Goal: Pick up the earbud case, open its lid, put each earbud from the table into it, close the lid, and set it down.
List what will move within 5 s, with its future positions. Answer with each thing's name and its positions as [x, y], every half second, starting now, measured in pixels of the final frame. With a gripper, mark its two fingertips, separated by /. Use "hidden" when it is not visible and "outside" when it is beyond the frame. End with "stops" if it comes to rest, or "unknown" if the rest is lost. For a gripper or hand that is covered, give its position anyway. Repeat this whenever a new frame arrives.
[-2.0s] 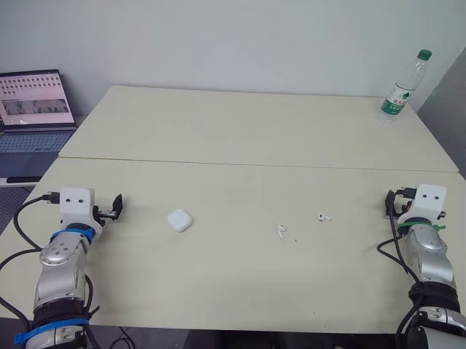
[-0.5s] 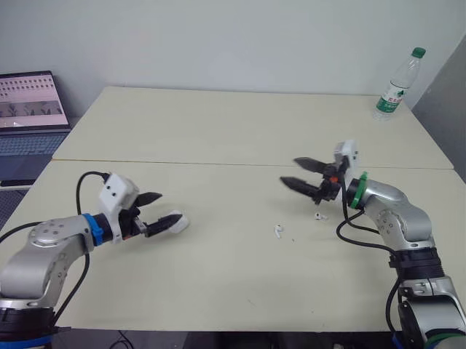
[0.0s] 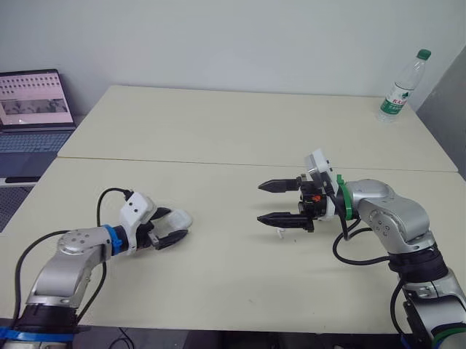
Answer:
white earbud case: [180, 220] [177, 220] [205, 167] [221, 161] [222, 160] [234, 152] [236, 170] [233, 173] [229, 173] [225, 172] [229, 177]
left gripper: [172, 210]/[188, 231] [170, 212]/[186, 228] [203, 152]/[213, 180] [221, 145]/[223, 176] [222, 145]/[226, 175] [219, 150]/[228, 188] [212, 153]/[216, 178] [214, 157]/[215, 176] [218, 162]/[218, 177] [221, 166]/[221, 177] [226, 173]/[229, 183]
right gripper: [256, 218]/[258, 188] [261, 214]/[263, 184] [225, 179]/[238, 161] [200, 175]/[216, 156] [205, 170]/[217, 157] [218, 159]/[228, 152] [224, 177]/[231, 168] [223, 180]/[229, 170] [220, 180]/[226, 169] [218, 179]/[223, 167] [231, 177]/[245, 154]

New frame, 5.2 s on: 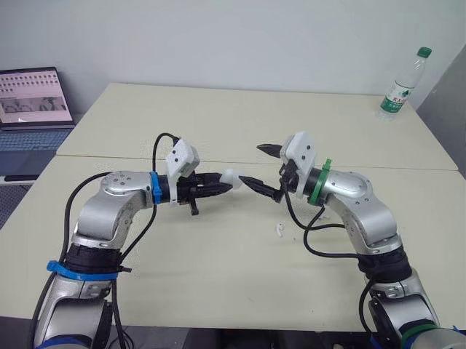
white earbud case: [232, 179] [233, 175] [233, 176] [233, 175] [235, 175] [232, 166] [222, 153] [219, 153] [219, 150] stops
white earbud: [281, 231] [281, 231] [281, 231] [281, 231] [281, 231] [281, 231] [280, 232] [277, 235] [276, 235] [294, 233] [317, 231]
left gripper: [229, 176]/[233, 186] [229, 174]/[233, 183] [229, 174]/[233, 184] [229, 174]/[233, 184] [230, 175]/[235, 185] [226, 169]/[233, 178] [218, 157]/[225, 164] [216, 159]/[223, 164] [214, 155]/[223, 162] stops
right gripper: [238, 176]/[256, 147] [237, 175]/[256, 146] [240, 174]/[258, 145] [238, 175]/[256, 147] [240, 172]/[259, 146] [257, 188]/[275, 165] [273, 228]/[286, 208] [269, 246]/[276, 230] [266, 243]/[273, 227] [285, 240]/[290, 227] [310, 237]/[312, 226]

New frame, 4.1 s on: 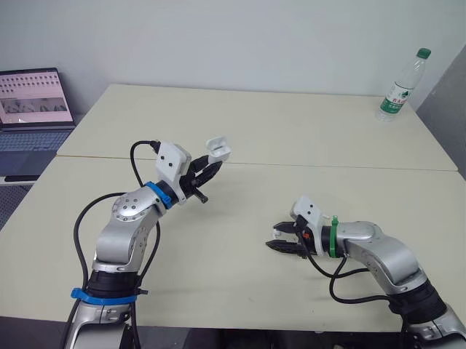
white earbud: [276, 235] [299, 233] [322, 230] [344, 228] [357, 228] [366, 230] hidden hidden [372, 239] [373, 239] [376, 238]
right gripper: [265, 243]/[272, 227] [290, 240]/[294, 227] [315, 237]/[316, 226] [341, 233]/[338, 226] [355, 233]/[350, 220] [370, 233]/[366, 218] [367, 236]/[364, 220] [367, 238]/[364, 222] [370, 242]/[367, 224] [372, 244]/[368, 227] [376, 241]/[373, 224]

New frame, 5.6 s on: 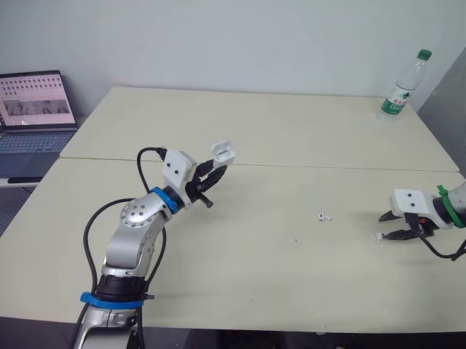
right gripper: [382, 237]/[378, 221] [378, 238]/[375, 222] [374, 239]/[372, 223] [372, 241]/[370, 225] [373, 244]/[372, 228] [374, 248]/[373, 231] [376, 241]/[376, 224] [379, 242]/[380, 226] [382, 246]/[384, 231] [382, 249]/[386, 234] [379, 251]/[383, 236]

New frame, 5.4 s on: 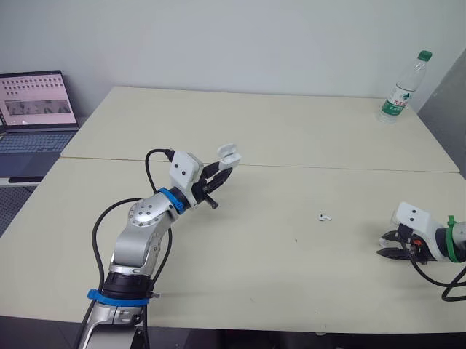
white earbud case: [229, 156] [228, 156] [228, 156] [229, 157] [228, 159] [228, 159] [228, 160] [228, 161] [230, 153] [234, 137] [234, 122]
white earbud: [384, 243] [379, 245] [399, 247] [434, 250] [446, 255] [447, 257] [449, 257] [442, 255] [358, 193] [245, 108] [240, 116]
left gripper: [224, 161]/[233, 167] [223, 161]/[232, 167] [223, 161]/[232, 167] [224, 162]/[233, 168] [224, 164]/[233, 170] [224, 164]/[232, 170] [223, 164]/[232, 171] [223, 165]/[231, 172] [225, 158]/[235, 164] [230, 143]/[241, 148] [231, 129]/[242, 134]
right gripper: [376, 252]/[381, 238] [374, 251]/[376, 241] [396, 252]/[395, 243] [432, 256]/[429, 247] [442, 262]/[439, 253] [442, 264]/[439, 250] [442, 265]/[440, 249] [437, 261]/[436, 250] [355, 192]/[358, 185] [242, 100]/[249, 96] [237, 109]/[245, 106]

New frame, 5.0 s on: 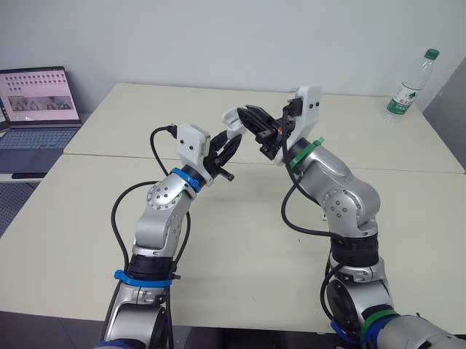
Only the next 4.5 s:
white earbud case: [234, 122] [235, 122] [237, 121] [238, 121] [238, 122] [235, 126] [232, 131] [230, 133] [236, 135] [237, 136]
white earbud: [240, 116] [232, 119] [233, 120] [235, 122] [235, 125] [232, 129] [230, 133] [228, 135] [234, 138] [235, 139]
white earbud: [326, 217] hidden hidden hidden hidden hidden hidden [326, 216] [396, 234] [426, 245]
left gripper: [231, 129]/[242, 134] [231, 129]/[242, 135] [233, 129]/[244, 134] [233, 129]/[244, 134] [232, 130]/[243, 136] [230, 134]/[241, 139] [227, 137]/[238, 143] [226, 140]/[237, 145] [232, 142]/[242, 147] [233, 142]/[244, 148]
right gripper: [237, 109]/[245, 106] [228, 115]/[236, 111] [229, 114]/[238, 111] [228, 119]/[245, 113] [239, 136]/[259, 126] [270, 170]/[282, 157] [300, 204]/[306, 188] [321, 221]/[322, 209] [393, 239]/[392, 229] [423, 250]/[421, 241]

